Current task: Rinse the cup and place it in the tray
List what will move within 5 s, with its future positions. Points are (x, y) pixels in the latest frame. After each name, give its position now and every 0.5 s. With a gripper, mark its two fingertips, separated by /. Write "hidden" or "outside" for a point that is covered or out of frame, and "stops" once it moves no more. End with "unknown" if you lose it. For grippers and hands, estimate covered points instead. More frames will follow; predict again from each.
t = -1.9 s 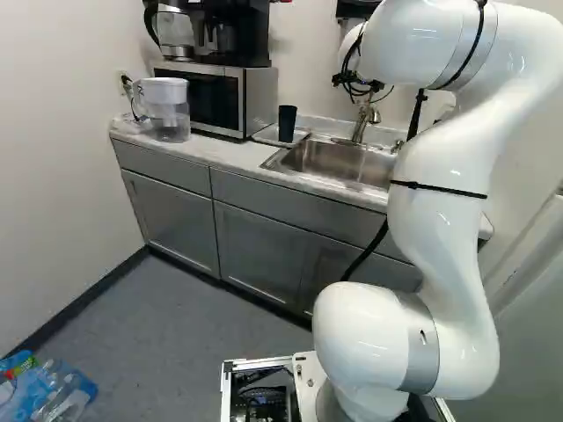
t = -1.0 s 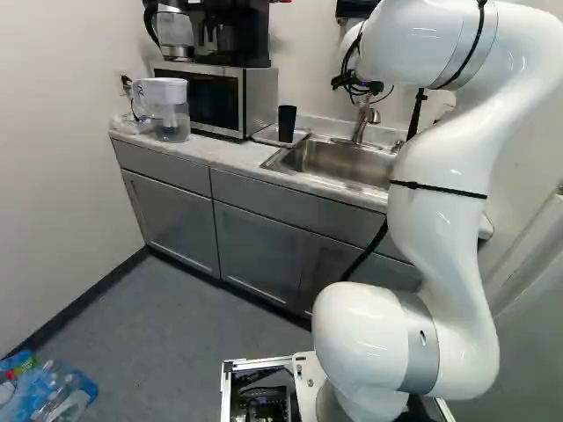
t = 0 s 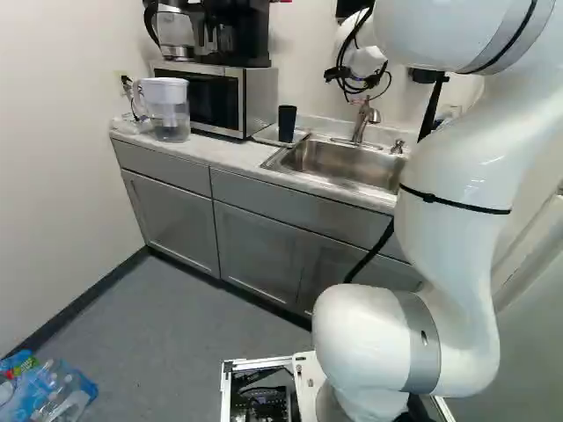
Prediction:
black gripper with red fingertips: (329, 82)/(369, 91) (322, 91)/(363, 99) (322, 105)/(364, 111) (324, 119)/(366, 124) (334, 133)/(377, 140) (340, 136)/(384, 144) stops

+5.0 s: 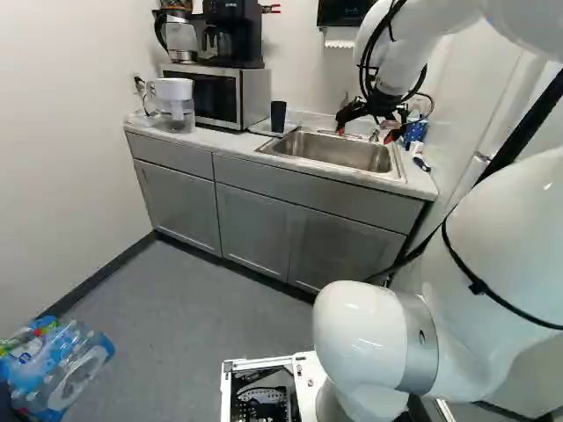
black gripper with red fingertips: (340, 136)/(384, 144) (340, 136)/(384, 144) (340, 136)/(384, 144) (340, 136)/(384, 144) (337, 139)/(381, 147) (331, 146)/(374, 152) (322, 155)/(365, 162) (312, 165)/(354, 174) (302, 177)/(344, 186) (296, 185)/(336, 195) (291, 191)/(331, 201)

